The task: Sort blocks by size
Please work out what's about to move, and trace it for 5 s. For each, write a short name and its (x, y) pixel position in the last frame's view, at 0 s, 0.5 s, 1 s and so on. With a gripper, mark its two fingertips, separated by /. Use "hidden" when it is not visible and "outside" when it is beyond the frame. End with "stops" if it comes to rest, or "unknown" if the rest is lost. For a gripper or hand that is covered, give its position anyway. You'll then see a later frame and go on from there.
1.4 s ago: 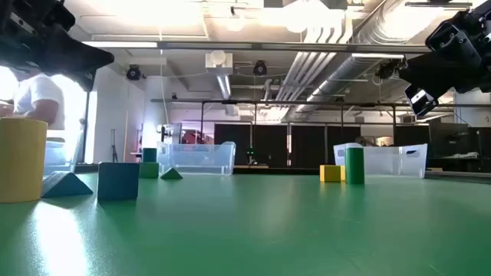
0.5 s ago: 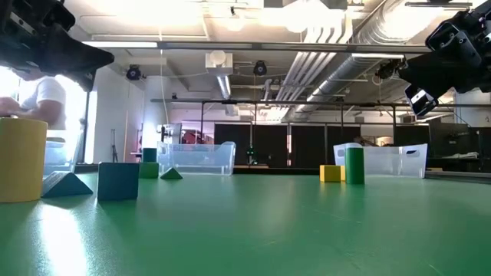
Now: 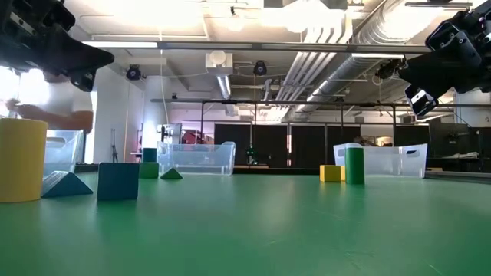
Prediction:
robot's left gripper: (114, 60)/(114, 60) (114, 60)/(114, 60) (115, 22)/(115, 22) (135, 55)/(135, 55) (160, 51)/(160, 51) (189, 31)/(189, 31) (224, 27)/(224, 27) stops
robot's right gripper: (407, 67)/(400, 75) (407, 67)/(400, 75) (407, 67)/(400, 75) (407, 67)/(400, 75) (407, 67)/(400, 75) (407, 67)/(400, 75) (407, 67)/(400, 75) (407, 67)/(400, 75) (407, 67)/(400, 75) (403, 55)/(396, 64) outside

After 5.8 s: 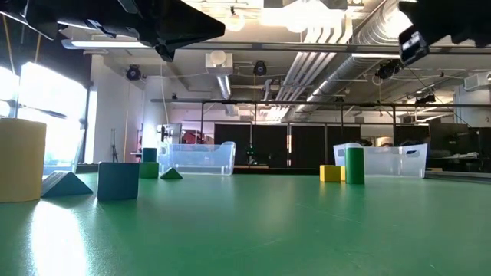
robot's right gripper: outside/(401, 5) (412, 19)/(402, 28) (488, 22)/(459, 42) outside outside outside outside outside outside outside outside

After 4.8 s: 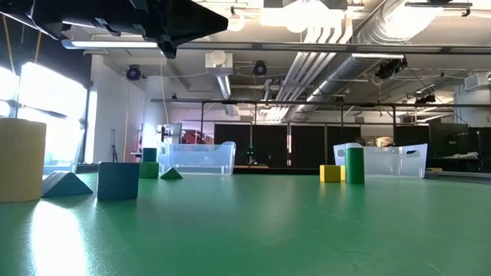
robot's left gripper: (228, 24)/(228, 24) (228, 24)/(228, 24) (229, 26)/(229, 26) (230, 28)/(230, 28) (230, 27)/(230, 27) (230, 27)/(230, 27) (230, 28)/(230, 28) (230, 27)/(230, 27) (230, 27)/(230, 27) outside (193, 20)/(193, 20)
robot's right gripper: outside outside (427, 79)/(417, 78) (365, 108)/(370, 108) (363, 155)/(368, 155) (353, 146)/(363, 146) (364, 104)/(372, 105) (376, 50)/(379, 57) (391, 45)/(375, 66) (395, 49)/(375, 73) (396, 55)/(375, 75)

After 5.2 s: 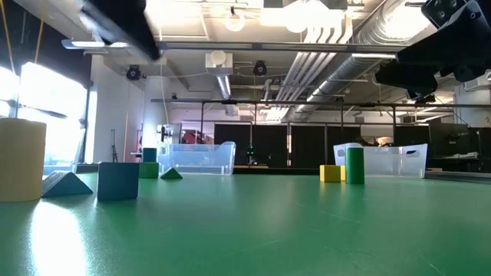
blue cube block: (118, 181) (118, 181) (119, 181) (130, 165) (152, 107) hidden hidden hidden hidden hidden hidden
robot's left gripper: (157, 64)/(156, 60) (134, 137)/(139, 124) (114, 195)/(113, 198) (134, 191)/(132, 193) (121, 81)/(127, 80) outside outside outside (36, 107)/(39, 104) (113, 95)/(112, 85) (180, 114)/(184, 110)
robot's right gripper: (396, 59)/(376, 78) (396, 60)/(376, 80) (396, 59)/(376, 80) (396, 60)/(376, 80) (396, 65)/(377, 85) (396, 63)/(376, 83) (389, 65)/(372, 84) stops

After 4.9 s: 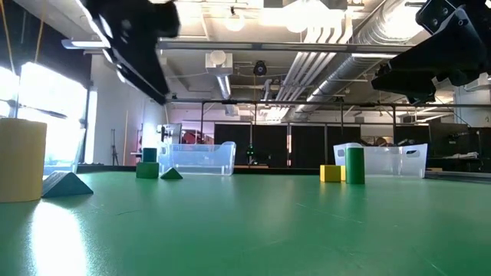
green triangular block: (171, 174) (171, 174) (171, 174) (171, 174) (170, 174) (180, 167) (199, 153) (219, 139) (258, 114) (218, 124) (198, 146)
robot's left gripper: (169, 106)/(171, 98) (188, 139)/(193, 144) (177, 161)/(183, 168) (173, 168)/(177, 175) (169, 173)/(172, 181) (166, 175)/(167, 181) (164, 172)/(164, 174) (223, 136)/(225, 137) (277, 108)/(281, 108) (213, 128)/(218, 130) (197, 150)/(203, 150)

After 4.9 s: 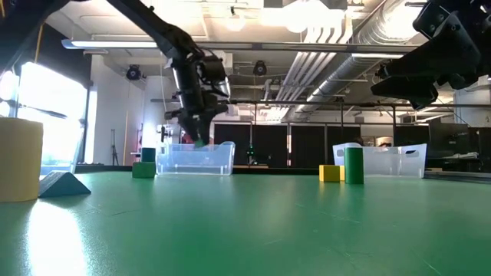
green triangular block: (199, 143) (197, 157) (193, 169) stops
green cylinder block: (354, 166) (354, 166) (354, 166) (354, 166) (354, 166) (354, 166) (354, 166) (354, 166) (354, 166) (354, 166) (344, 158)
robot's left gripper: (198, 145)/(204, 145) (194, 159)/(203, 160) (198, 154)/(210, 154) (236, 106)/(246, 105) (292, 79)/(304, 73) (289, 63)/(304, 59) (286, 68)/(301, 65) (286, 70)/(300, 67) (284, 74)/(298, 71) stops
robot's right gripper: (385, 72)/(371, 91) (385, 72)/(371, 91) (385, 72)/(371, 91) (385, 72)/(372, 91) (385, 73)/(371, 92) (354, 9)/(349, 30) (342, 70)/(350, 79) (360, 111)/(363, 119) (361, 139)/(354, 139) (355, 161)/(348, 159) (343, 160)/(341, 160)

